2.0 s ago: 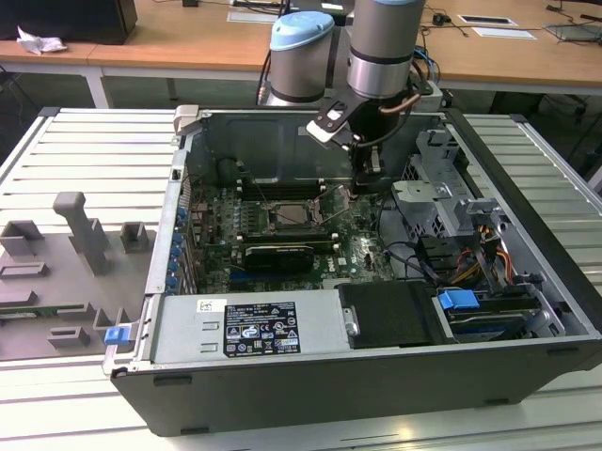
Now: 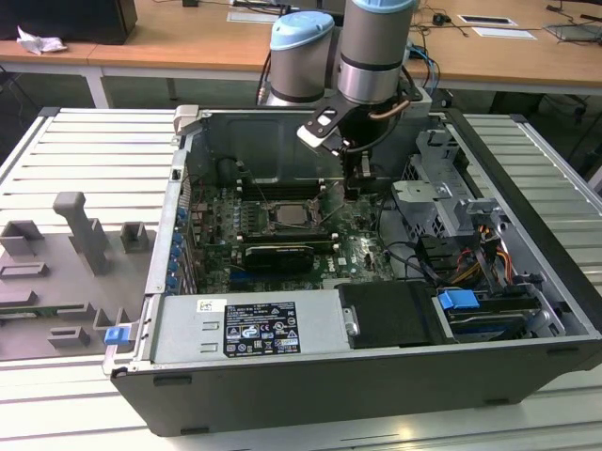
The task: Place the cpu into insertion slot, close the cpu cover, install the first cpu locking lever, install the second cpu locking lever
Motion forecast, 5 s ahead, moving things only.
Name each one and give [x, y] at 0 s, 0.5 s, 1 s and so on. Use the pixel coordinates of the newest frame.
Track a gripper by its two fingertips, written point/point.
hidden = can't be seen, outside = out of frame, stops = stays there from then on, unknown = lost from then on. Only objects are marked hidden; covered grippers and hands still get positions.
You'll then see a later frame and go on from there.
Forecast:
metal CPU socket cover: [327, 203] [324, 202] [321, 201] [318, 200] [316, 200] [313, 201] [308, 205] [302, 208] [297, 212] [293, 215] [293, 215]
gripper: [349, 201]/[349, 200] [346, 201]/[346, 200] [342, 201]/[342, 201] [334, 201]/[334, 201] [332, 201]/[332, 201] [329, 201]/[329, 201] [327, 201]/[327, 201] [324, 201]/[324, 201] [321, 201]/[321, 201] [319, 201]/[319, 201] [316, 201]/[316, 201]

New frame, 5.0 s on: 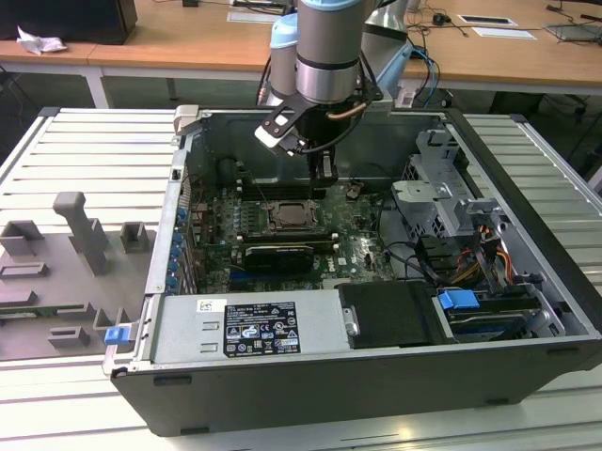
gripper: [316, 201]/[316, 201] [314, 202]/[314, 202] [311, 203]/[311, 203] [310, 203]/[310, 203] [308, 204]/[308, 204] [304, 206]/[304, 205] [298, 206]/[298, 206] [294, 207]/[294, 206] stops

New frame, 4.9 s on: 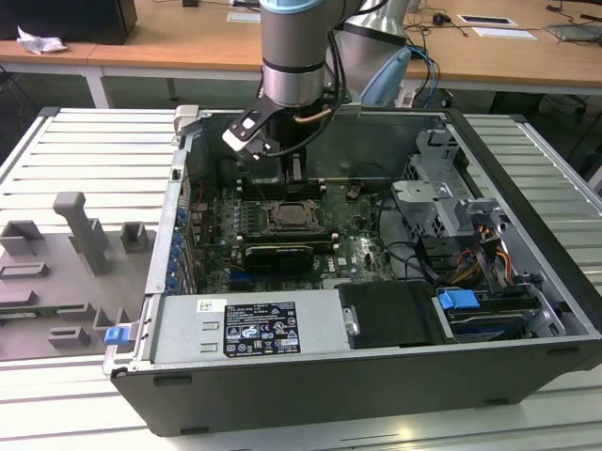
gripper: [292, 204]/[292, 204] [292, 202]/[292, 202] [292, 195]/[292, 195] [293, 192]/[293, 192] stops

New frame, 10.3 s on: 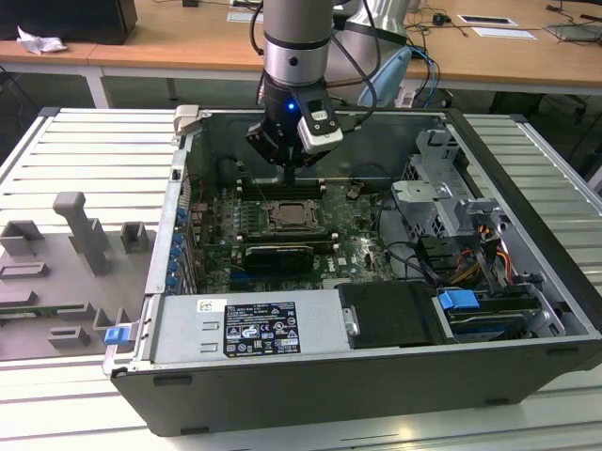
gripper: [289, 187]/[288, 187] [288, 187]/[288, 187] [288, 187]/[288, 187] [288, 187]/[287, 187] [288, 187]/[287, 187] [287, 187]/[287, 187] [287, 187]/[287, 187] [286, 187]/[285, 187] [281, 187]/[280, 187] [270, 188]/[269, 188] [263, 188]/[263, 188]

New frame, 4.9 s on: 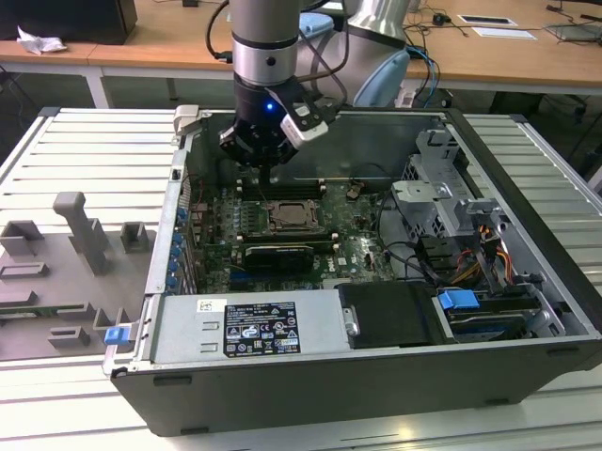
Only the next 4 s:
wire CPU locking lever: [261, 192] [261, 192] [261, 192] [261, 192] [263, 192] [267, 192] [272, 193] [276, 193] [279, 194]
gripper: [265, 188]/[264, 188] [258, 188]/[258, 188] [253, 188]/[253, 188] [251, 188]/[251, 188] [249, 189]/[248, 189] [244, 188]/[244, 188] [243, 184]/[242, 184] stops

